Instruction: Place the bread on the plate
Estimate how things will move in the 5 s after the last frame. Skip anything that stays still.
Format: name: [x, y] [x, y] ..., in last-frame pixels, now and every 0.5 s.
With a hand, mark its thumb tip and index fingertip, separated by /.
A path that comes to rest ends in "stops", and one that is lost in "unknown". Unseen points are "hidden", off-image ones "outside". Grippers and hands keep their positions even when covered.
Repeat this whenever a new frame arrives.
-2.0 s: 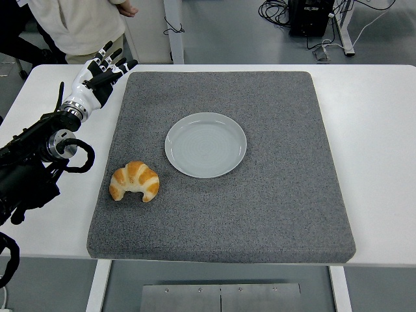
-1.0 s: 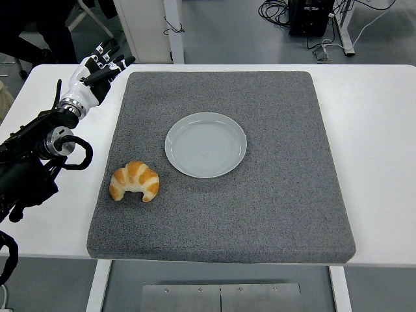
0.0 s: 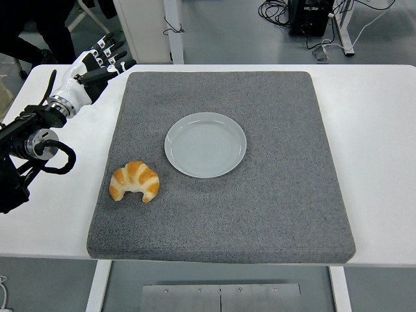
croissant: [135, 181] [135, 181] [135, 181] [135, 181] [135, 181] [135, 181] [135, 181] [135, 181] [135, 177] [127, 151] [125, 106]
white and black robot hand: [135, 62]/[112, 34] [152, 95]/[138, 39] [145, 141]/[153, 74] [129, 170]/[151, 106] [128, 187]/[152, 127] [132, 196]/[155, 139] [137, 196]/[157, 141] [143, 195]/[158, 143] [144, 190]/[156, 167] [134, 163]/[149, 141] [132, 120]/[148, 97]

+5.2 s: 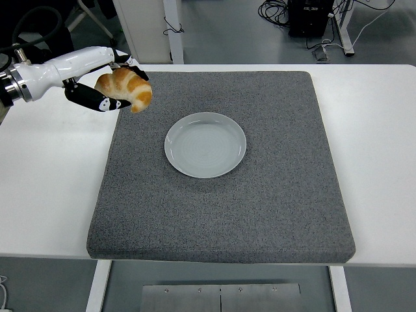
croissant: [124, 89] [129, 66] [166, 65] [215, 74] [226, 99] [218, 121] [212, 138] [210, 144] [211, 142] stops
white and black robot hand: [131, 103]/[148, 80] [136, 82]/[154, 56] [172, 81]/[191, 57] [220, 88]/[240, 68] [229, 110]/[250, 93] [221, 131]/[240, 116] [216, 149]/[233, 134] [215, 154]/[231, 139] [212, 153]/[237, 121] [210, 137]/[241, 84] [208, 69]/[221, 9]

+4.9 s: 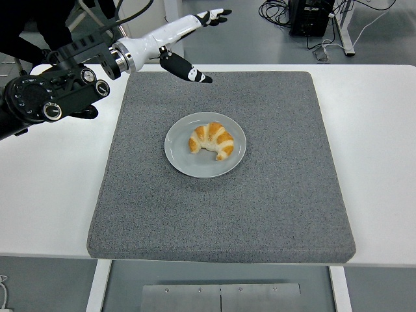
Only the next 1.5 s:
white and black robot hand: [212, 81]/[231, 11] [191, 14]/[170, 0] [157, 27]/[127, 3] [160, 38]/[136, 21]

